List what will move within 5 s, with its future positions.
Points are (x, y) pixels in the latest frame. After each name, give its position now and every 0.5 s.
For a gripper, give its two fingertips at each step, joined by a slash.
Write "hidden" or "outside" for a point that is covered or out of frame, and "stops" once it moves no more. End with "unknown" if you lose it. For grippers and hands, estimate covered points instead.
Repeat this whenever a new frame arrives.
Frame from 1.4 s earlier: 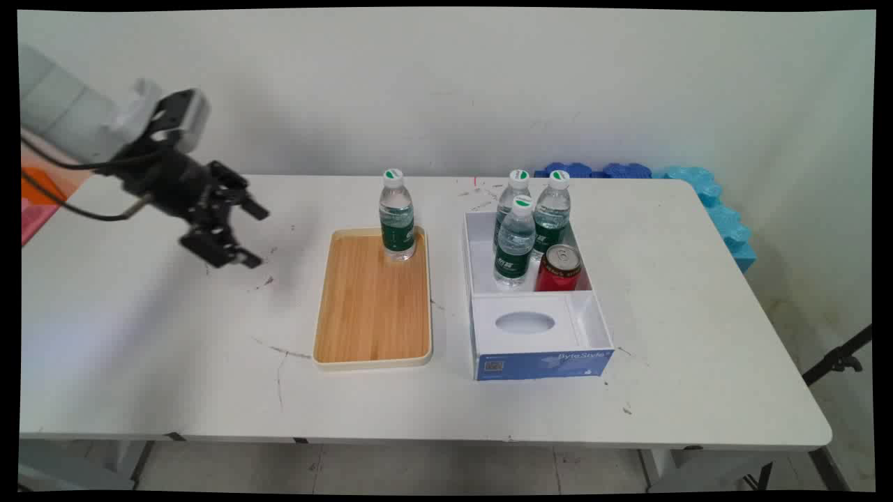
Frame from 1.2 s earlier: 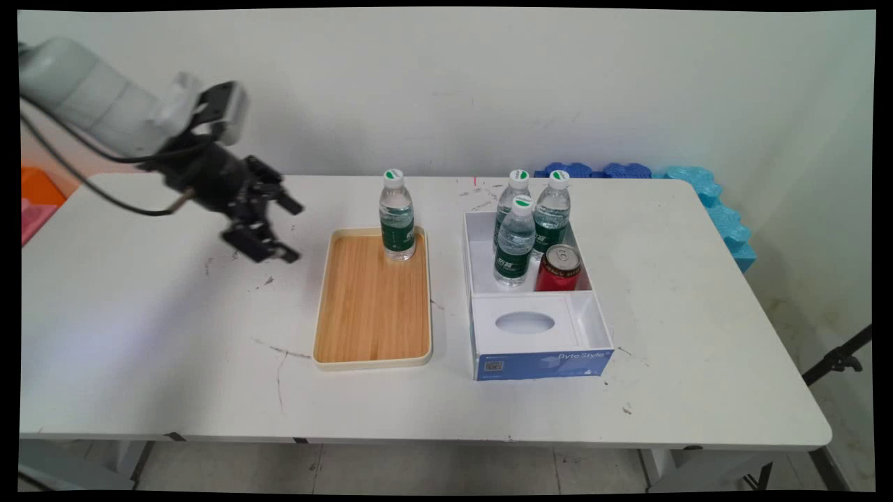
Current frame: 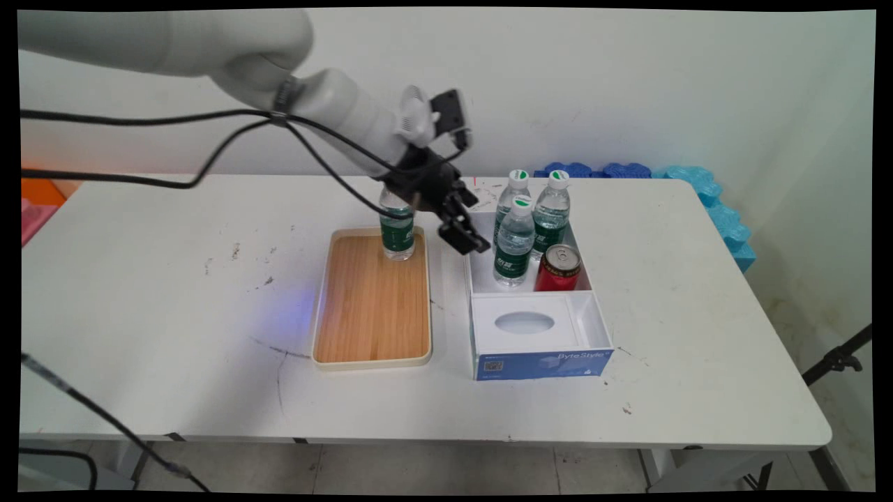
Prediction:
water bottle with green label: (515, 244) (516, 244) (518, 244) (518, 243) (514, 226) (473, 205) (393, 219) (349, 226) (331, 227) (341, 222) (349, 219)
black robot gripper: (487, 248)/(476, 201) (507, 248)/(497, 206) (528, 248)/(519, 211) (531, 246)/(523, 216) (527, 228)/(519, 200) (483, 208)/(477, 181) (400, 221)/(396, 193) (356, 228)/(353, 201) (338, 229)/(337, 202) (348, 223)/(346, 198) (356, 219)/(353, 195)

